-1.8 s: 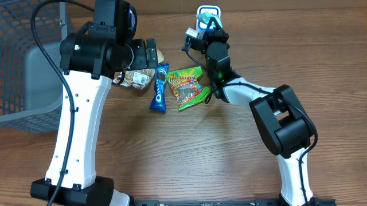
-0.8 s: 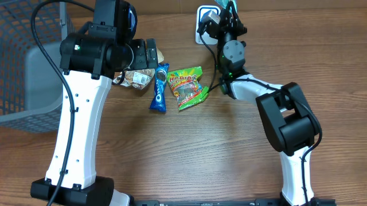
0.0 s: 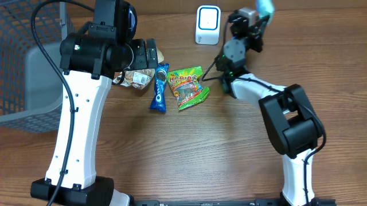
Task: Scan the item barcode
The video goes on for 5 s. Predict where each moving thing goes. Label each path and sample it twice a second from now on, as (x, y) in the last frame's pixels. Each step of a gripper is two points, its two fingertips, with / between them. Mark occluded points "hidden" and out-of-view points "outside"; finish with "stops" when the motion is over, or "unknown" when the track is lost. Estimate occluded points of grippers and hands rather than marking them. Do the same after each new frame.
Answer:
light teal packet: (264, 6) (283, 32) (303, 59) (318, 89) (326, 108) stops
robot's right gripper: (270, 19)/(271, 19) (317, 25)/(318, 25) (329, 64)/(329, 64) (332, 105)/(333, 106) (317, 91)/(336, 110) (240, 70)/(260, 73) (204, 82)/(220, 78) (194, 82)/(209, 74) (187, 89)/(202, 81) (192, 91)/(192, 91) (197, 100)/(199, 101)

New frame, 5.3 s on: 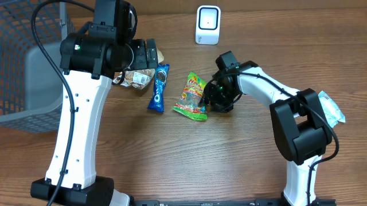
green Haribo candy bag: (193, 97) (195, 97) (194, 98) (195, 101) (199, 97) (211, 83) (222, 66) (221, 51) (212, 36) (213, 18) (228, 5)
robot's right gripper: (201, 109)/(213, 113) (203, 93)/(220, 83) (193, 99)/(209, 82) (197, 103)/(203, 98) (195, 111)/(196, 111) (220, 79)/(220, 79) (219, 65)/(219, 65) (221, 53)/(221, 53) (216, 42)/(216, 42) (230, 10)/(230, 10) (232, 11)/(232, 11)

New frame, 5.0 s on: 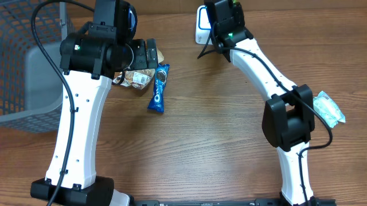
green Haribo candy bag: (228, 5) (230, 6) (232, 8) (234, 9) (270, 19) (316, 62) (320, 90) stops
robot's right gripper: (232, 11)/(232, 11) (227, 9)/(227, 9) (219, 8)/(219, 8) (240, 15)/(240, 15) (286, 21)/(286, 21) (342, 74)/(342, 74) (324, 89)/(335, 97) (312, 66)/(326, 75) (229, 49)/(243, 51) (186, 68)/(200, 68) (167, 74)/(181, 73)

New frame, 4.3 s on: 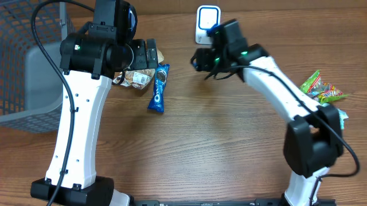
blue Oreo pack: (159, 88) (159, 88) (159, 88) (159, 88) (160, 88) (167, 92) (189, 92) (197, 81) (200, 79) (202, 80) (220, 89)
robot's left gripper: (118, 60)/(152, 56) (118, 60)/(152, 56) (99, 71)/(131, 61) (104, 79)/(130, 71) (106, 79)/(131, 71) (105, 80)/(132, 71) (109, 83)/(137, 74) stops
robot's right gripper: (193, 65)/(207, 64) (174, 70)/(187, 69) (165, 79)/(178, 78) (161, 84)/(174, 83) (160, 92)/(168, 91) (168, 97)/(171, 96) (192, 97)/(194, 98) (198, 83)/(199, 84) (201, 80)/(201, 81) (202, 79)/(202, 80) (219, 98)/(221, 99)

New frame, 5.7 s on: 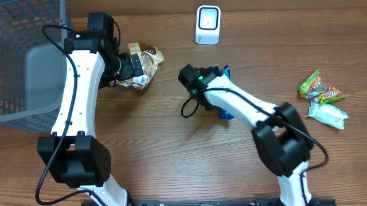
blue Oreo pack: (226, 93) (242, 102) (239, 102) (239, 102) (238, 102) (238, 101) (240, 101) (242, 100) (241, 99) (239, 98) (246, 106)
robot's right gripper: (231, 100)/(233, 99) (225, 102)/(238, 98) (248, 83)/(261, 87) (244, 98)/(253, 102) (241, 119)/(248, 123) (240, 120)/(241, 121) (255, 121)/(255, 121) (252, 99)/(264, 104) (246, 94)/(254, 101) (243, 94)/(244, 95) (259, 106)/(259, 106)

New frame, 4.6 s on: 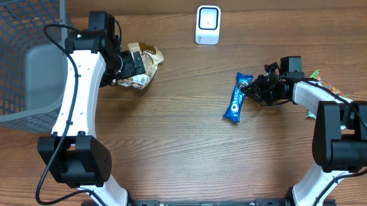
blue Oreo pack: (238, 97) (248, 109) (248, 120) (238, 129) (235, 132) (235, 132) (235, 132) (236, 132) (234, 121) (227, 93) (221, 66)
robot's right gripper: (243, 95)/(244, 95) (263, 104)/(264, 104) (255, 112)/(256, 112) (227, 129)/(240, 124) (212, 126)/(231, 120) (244, 109)/(259, 107) (239, 142)/(252, 141) (242, 152)/(246, 152) (244, 138)/(245, 138) (235, 112)/(237, 111) (234, 89)/(236, 88)

